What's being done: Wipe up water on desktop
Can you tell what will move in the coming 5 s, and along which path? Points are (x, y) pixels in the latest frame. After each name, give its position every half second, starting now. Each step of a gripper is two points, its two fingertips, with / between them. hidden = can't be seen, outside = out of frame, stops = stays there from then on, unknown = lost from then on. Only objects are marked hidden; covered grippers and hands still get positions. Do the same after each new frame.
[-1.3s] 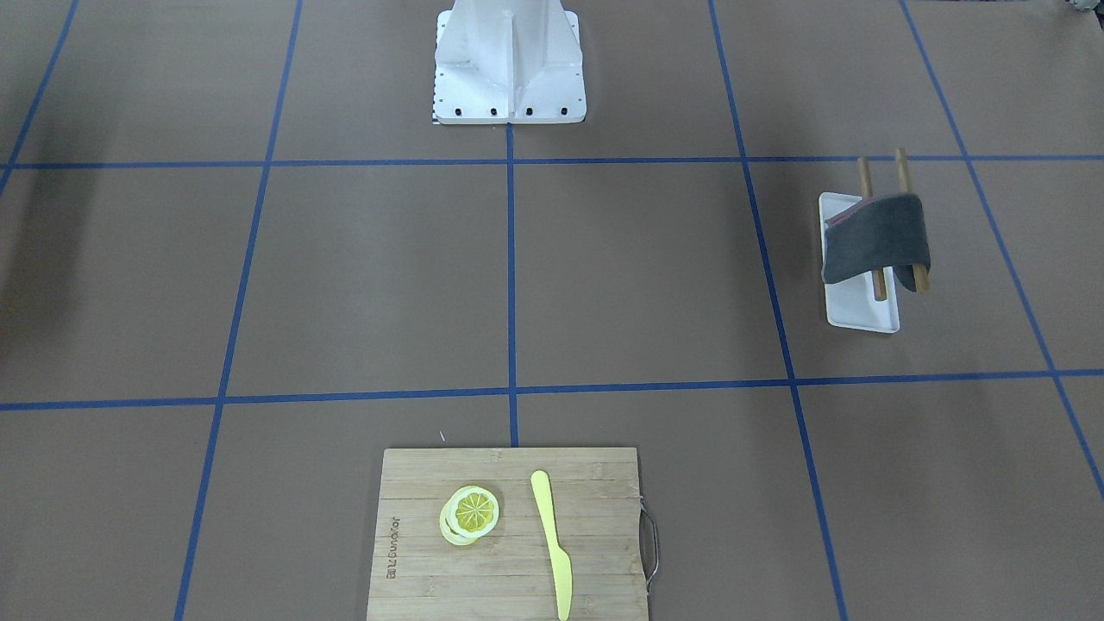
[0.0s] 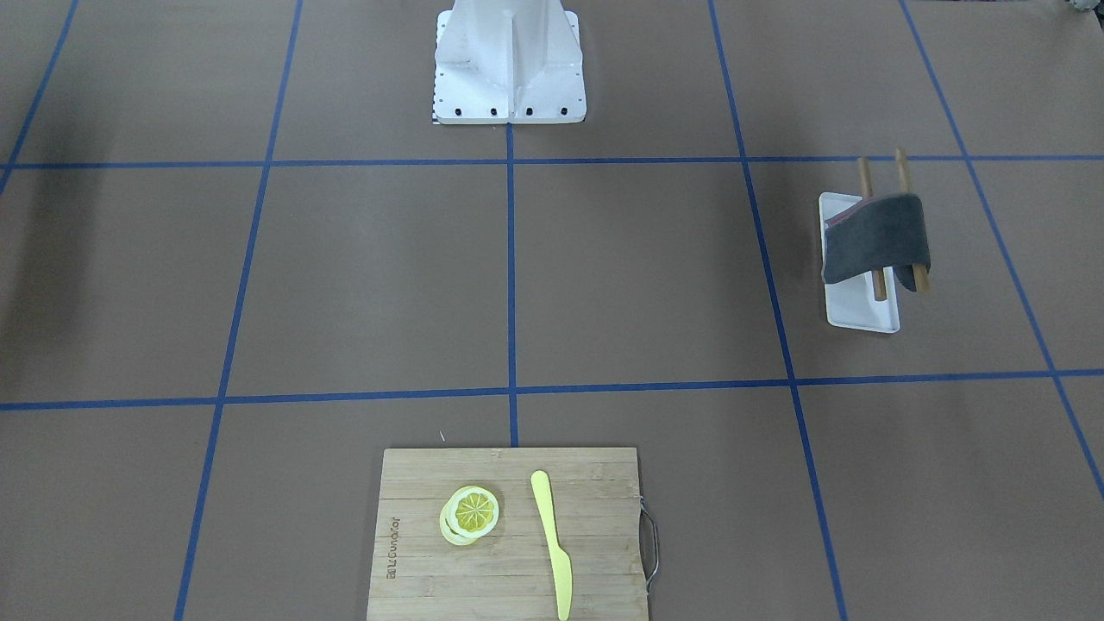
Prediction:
grey cloth with pink underside: (876, 238) (876, 238) (876, 238) (876, 238) (876, 238) (876, 238) (876, 238) (876, 238) (880, 238) (885, 239) (895, 258)
robot's left gripper: outside outside outside outside (1093, 263)/(1029, 247) (986, 257)/(935, 243) (941, 258)/(912, 249) (930, 256)/(915, 251) (926, 251)/(924, 250) (938, 249)/(936, 248) (939, 265)/(937, 265)

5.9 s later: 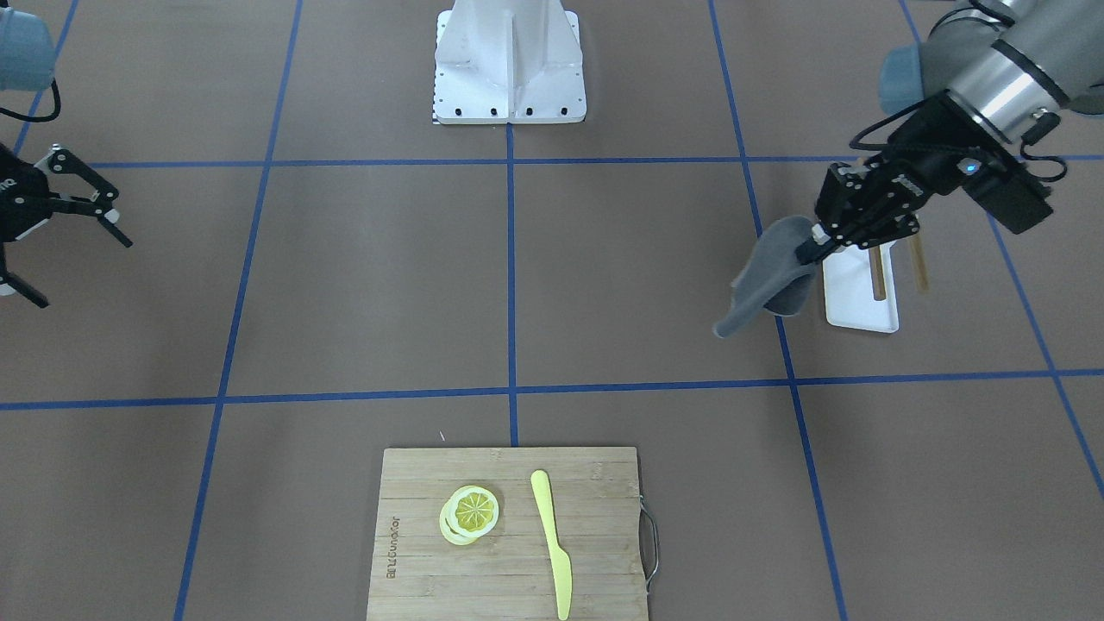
grey cloth with pink underside: (771, 274) (682, 241) (593, 207) (503, 173) (489, 166) (483, 163) (485, 166) (486, 185) (376, 275) (288, 329) (194, 358)
robot's left gripper: (806, 263)/(804, 262) (671, 224)/(669, 222) (557, 168)/(555, 166) (507, 147)/(505, 145) (492, 136)/(490, 134) (489, 134)/(487, 132) (490, 135)/(488, 133) (501, 144)/(490, 131) (589, 199)/(535, 145) (743, 270)/(680, 229) (966, 302)/(891, 278)
robot's right gripper: (123, 250)/(44, 304) (272, 237)/(217, 298) (368, 206)/(339, 265) (428, 189)/(409, 243) (443, 185)/(428, 234) (443, 195)/(434, 226) (436, 212)/(435, 214) (434, 213)/(434, 214) (396, 243)/(395, 244) (300, 295)/(298, 296) (128, 340)/(125, 341)

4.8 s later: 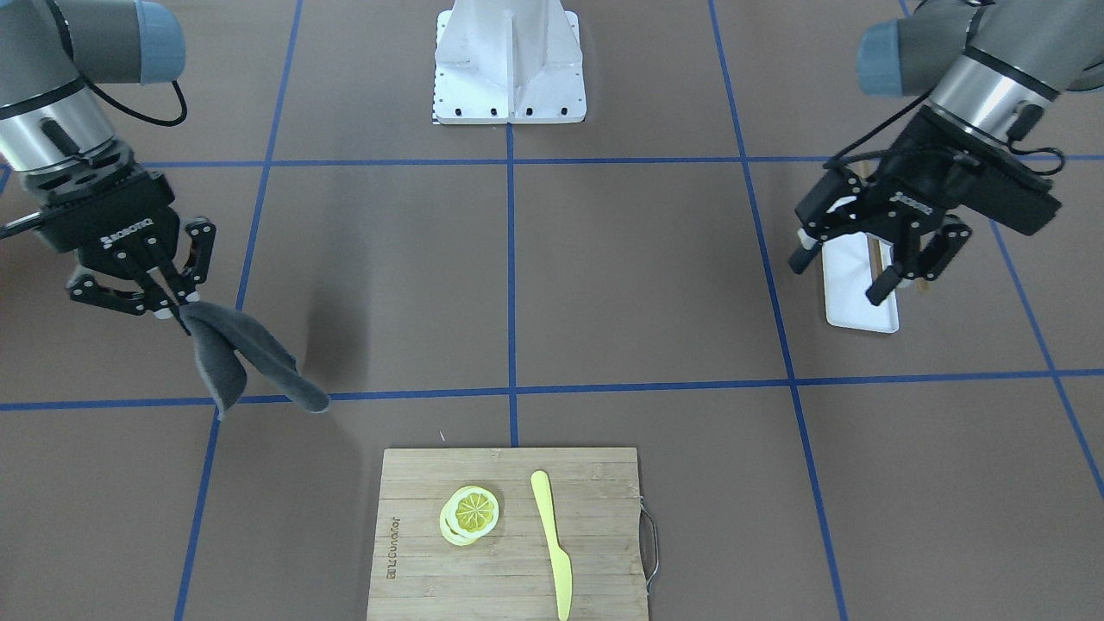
grey cloth with pink underside: (243, 355) (144, 362) (124, 344) (113, 324) (145, 305) (176, 291) (146, 295) (54, 302) (126, 310) (197, 318) (231, 312)
robot's left gripper: (856, 298)/(785, 267) (1096, 286)/(1014, 265) outside outside outside stops
robot's right gripper: (209, 327)/(207, 328) (85, 339)/(82, 340) (56, 331)/(53, 332) (50, 301)/(47, 302) (76, 250)/(74, 250) (195, 248)/(193, 248) (139, 265)/(137, 266) outside outside (175, 327)/(173, 327) (325, 286)/(323, 286)

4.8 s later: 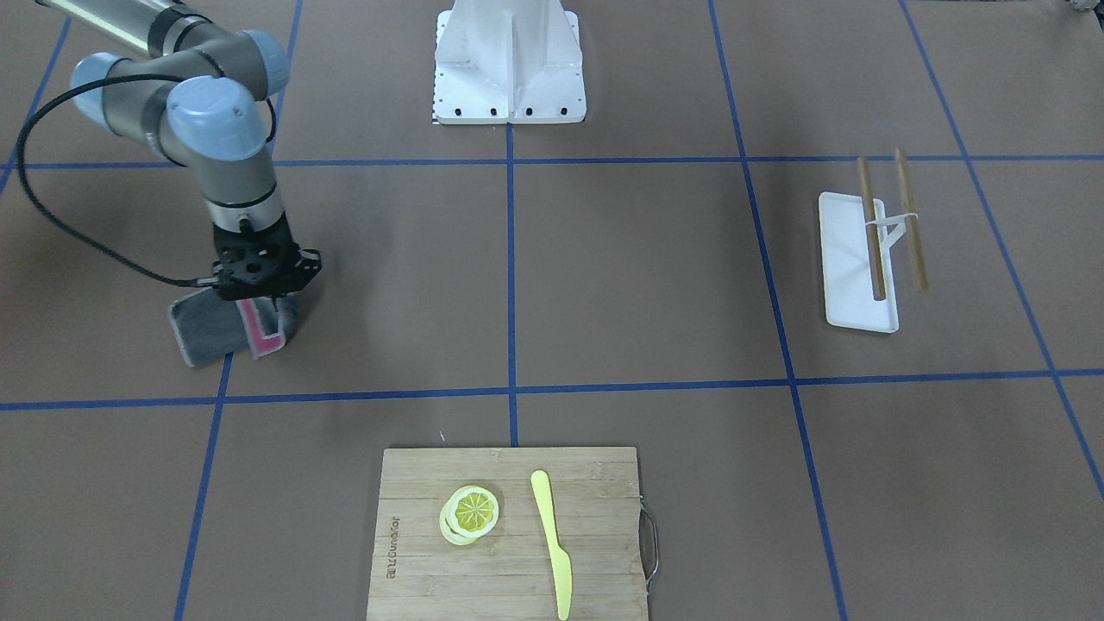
grey cloth with pink underside: (233, 323) (230, 302) (194, 287) (90, 284) (57, 287) (101, 282) (178, 266) (255, 251) (191, 257) (78, 270) (21, 258)
robot's right gripper: (284, 309)/(282, 309) (287, 273)/(285, 273) (122, 257)/(120, 258) outside outside (81, 308)/(79, 309) (267, 282)/(265, 282) (273, 247)/(271, 248) (118, 249)/(116, 249) outside outside

